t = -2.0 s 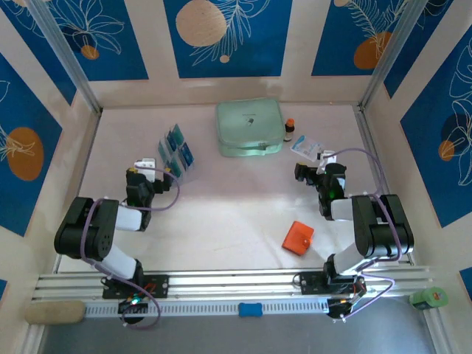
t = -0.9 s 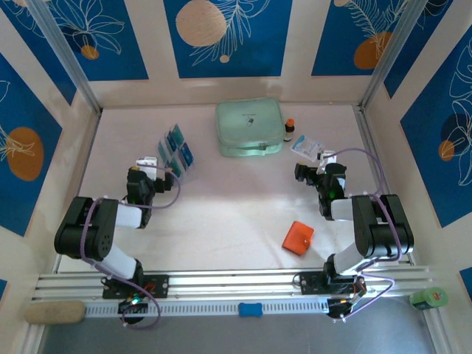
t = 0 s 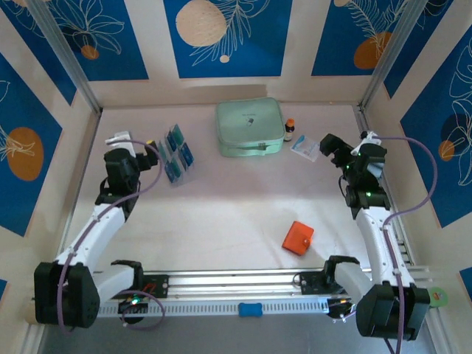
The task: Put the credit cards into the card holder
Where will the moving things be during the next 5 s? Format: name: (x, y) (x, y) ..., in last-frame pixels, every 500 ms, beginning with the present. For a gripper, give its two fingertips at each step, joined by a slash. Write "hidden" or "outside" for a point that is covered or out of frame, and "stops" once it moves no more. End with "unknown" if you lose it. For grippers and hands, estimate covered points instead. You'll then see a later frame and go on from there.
mint green zip case: (250, 128) (250, 128) (250, 128) (250, 126) (250, 124) (249, 122) (246, 113) stops
clear stand with blue and green credit cards: (176, 155) (176, 155) (176, 155) (176, 155) (176, 155) (176, 155) (176, 155) (176, 155) (176, 155) (179, 154) (190, 152)
robot's left gripper: (120, 150)/(147, 144) (127, 162)/(153, 154) (120, 169)/(146, 162) (120, 169)/(145, 163) (122, 161)/(147, 152) (125, 155)/(150, 144) (128, 157)/(152, 146) (126, 163)/(150, 153) (125, 171)/(149, 165) (132, 170)/(156, 165) (152, 166)/(176, 163)
robot's right gripper: (330, 138)/(351, 151) (276, 168)/(296, 173) (265, 179)/(285, 182) (260, 176)/(281, 180) (234, 149)/(252, 154) (229, 138)/(246, 144) (227, 127)/(242, 134) (234, 134)/(249, 140) (246, 165)/(261, 169) (255, 169)/(271, 173) (256, 170)/(272, 174)

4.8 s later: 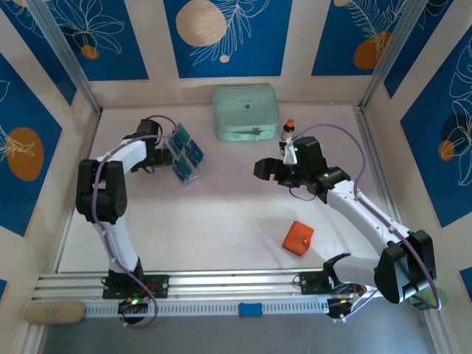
clear stand with blue and green credit cards: (184, 153) (199, 150) (200, 150) (200, 150) (200, 150) (210, 155) (218, 159) (218, 159) (219, 158) (222, 155) (229, 152)
robot's left gripper: (141, 167)/(165, 163) (164, 167)/(188, 165) (155, 148)/(177, 138) (164, 144)/(175, 127) (171, 144)/(180, 127) (181, 151)/(189, 133) (193, 160)/(200, 143) (185, 150)/(196, 135) (184, 157)/(198, 143) (190, 157)/(203, 143) (205, 156)/(219, 142)
robot's right gripper: (255, 170)/(272, 175) (256, 169)/(273, 174) (256, 169)/(273, 174) (264, 170)/(280, 177) (270, 171)/(285, 178) (270, 174)/(285, 181) (243, 191)/(259, 195) (222, 189)/(238, 192) (217, 184)/(234, 186) (227, 179)/(244, 181) (240, 169)/(257, 172)

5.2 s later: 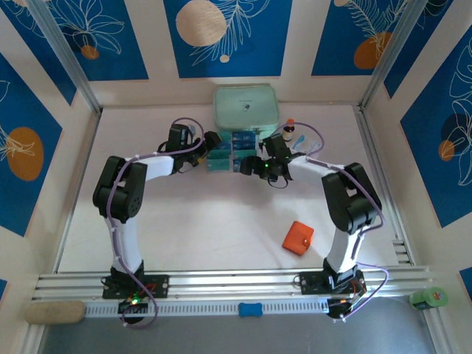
orange-red card holder: (298, 238) (298, 238) (298, 238) (298, 238) (298, 238) (298, 238) (297, 236) (295, 234) (271, 208) (224, 167) (214, 162)
robot's left gripper: (206, 155)/(220, 141) (197, 150)/(210, 136) (188, 157)/(204, 144) (192, 174)/(210, 164) (193, 173)/(211, 164) (194, 173)/(212, 164) (195, 174)/(213, 164) (196, 173)/(214, 164) (196, 174)/(214, 165) (191, 174)/(207, 163) (194, 165)/(203, 151)
robot's right gripper: (244, 170)/(261, 174) (261, 178)/(279, 184) (286, 212)/(303, 225) (299, 238)/(311, 252) (297, 241)/(308, 255) (296, 243)/(306, 257) (295, 246)/(302, 255) (298, 249)/(298, 249) (279, 213)/(279, 213) (230, 176)/(230, 176) (220, 170)/(221, 170)

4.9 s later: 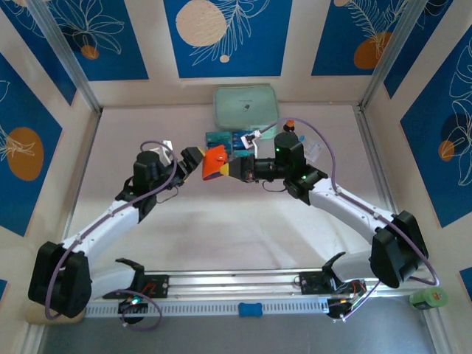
orange-red card holder: (215, 162) (209, 164) (206, 160) (204, 164) (204, 171) (207, 173) (208, 174) (211, 175) (214, 170) (217, 165) (219, 161)
robot's left gripper: (192, 167)/(203, 153) (198, 160)/(203, 145) (201, 156)/(202, 147) (201, 154)/(201, 153) (201, 163)/(202, 162) (204, 164)/(205, 164) (205, 165)/(206, 164) (208, 167)/(209, 167) (210, 161)/(211, 160) (214, 155)/(215, 154) (215, 152)/(215, 151)
robot's right gripper: (221, 170)/(222, 170) (216, 171)/(216, 171) (214, 170)/(214, 170) (222, 173)/(226, 176) (230, 177)/(242, 177) (210, 178)/(224, 176) (214, 174)/(223, 173) (223, 178)/(224, 178) (254, 184)/(259, 185) (230, 163)/(242, 168) (235, 159)/(241, 164)

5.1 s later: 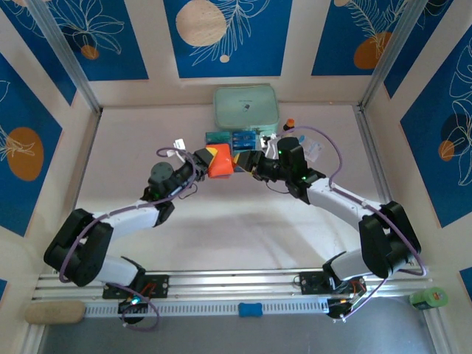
orange-red card holder: (220, 161) (222, 159) (223, 155) (224, 158) (225, 160) (229, 173) (232, 190) (231, 199) (228, 204) (227, 206) (226, 208)
robot's left gripper: (216, 152)/(216, 151) (218, 149)/(218, 148) (220, 146)/(219, 145) (220, 145)/(220, 144) (222, 146)/(221, 144) (210, 164)/(215, 152) (207, 166)/(226, 161) (210, 181)/(235, 187) (194, 192)/(219, 199) (188, 198)/(212, 206) (187, 196)/(211, 206)
robot's right gripper: (235, 160)/(241, 165) (235, 159)/(239, 163) (234, 157)/(237, 162) (234, 154)/(234, 157) (233, 156)/(233, 156) (239, 175)/(239, 175) (240, 190)/(240, 191) (239, 196)/(239, 196) (239, 202)/(239, 202) (240, 204)/(244, 210) (247, 192)/(252, 196)

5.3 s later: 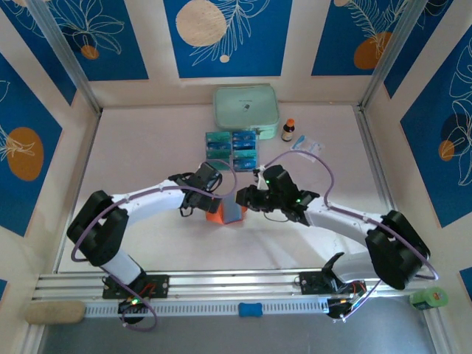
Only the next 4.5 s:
robot's left gripper: (188, 193)/(212, 202) (187, 192)/(211, 202) (186, 191)/(209, 202) (184, 194)/(208, 205) (184, 192)/(209, 201) (180, 191)/(205, 199) (177, 191)/(203, 196) (179, 199)/(205, 203) stops
robot's right gripper: (236, 198)/(238, 199) (231, 201)/(231, 201) (239, 208)/(239, 208) (238, 209)/(238, 209) (229, 199)/(230, 199) (219, 204)/(219, 204) (214, 209)/(214, 209) (217, 205)/(217, 205) (233, 197)/(233, 197) (235, 202)/(236, 202)

